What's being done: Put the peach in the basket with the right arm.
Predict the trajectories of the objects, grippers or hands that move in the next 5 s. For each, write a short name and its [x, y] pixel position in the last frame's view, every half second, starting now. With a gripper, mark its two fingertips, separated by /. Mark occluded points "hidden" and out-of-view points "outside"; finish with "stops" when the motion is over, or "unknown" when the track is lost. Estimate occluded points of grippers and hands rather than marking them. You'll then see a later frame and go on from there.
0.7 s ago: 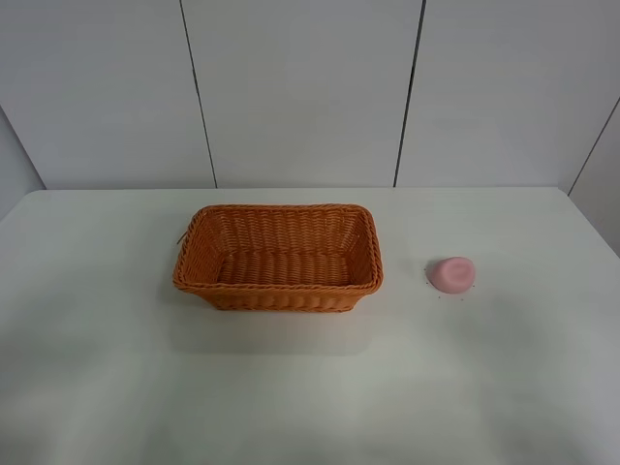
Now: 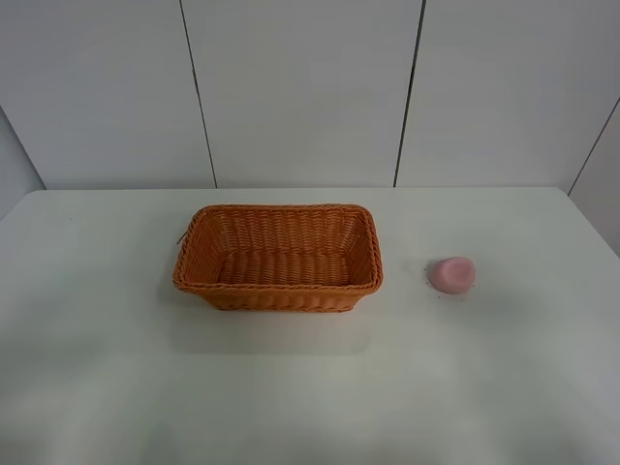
pink peach: [452, 274] [452, 274] [452, 274] [452, 274] [452, 274] [454, 274] [462, 237] [445, 176] [359, 165] [301, 202] [288, 238]
black gripper: outside outside outside [432, 257]/[490, 257] [427, 274]/[482, 274] [442, 279]/[457, 278] [454, 242]/[458, 241] [437, 180]/[441, 179] [351, 169]/[355, 168] [286, 195]/[304, 189] [260, 215]/[302, 200]

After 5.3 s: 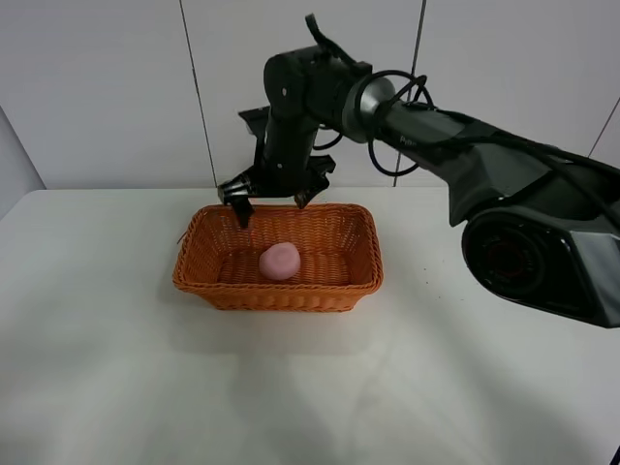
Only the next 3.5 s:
black gripper: [244, 228]/[300, 207] [297, 171]/[355, 160] [411, 146]/[468, 146] [443, 146]/[502, 147] [472, 186]/[543, 186] [542, 284]/[618, 283] [596, 380]/[618, 380] outside

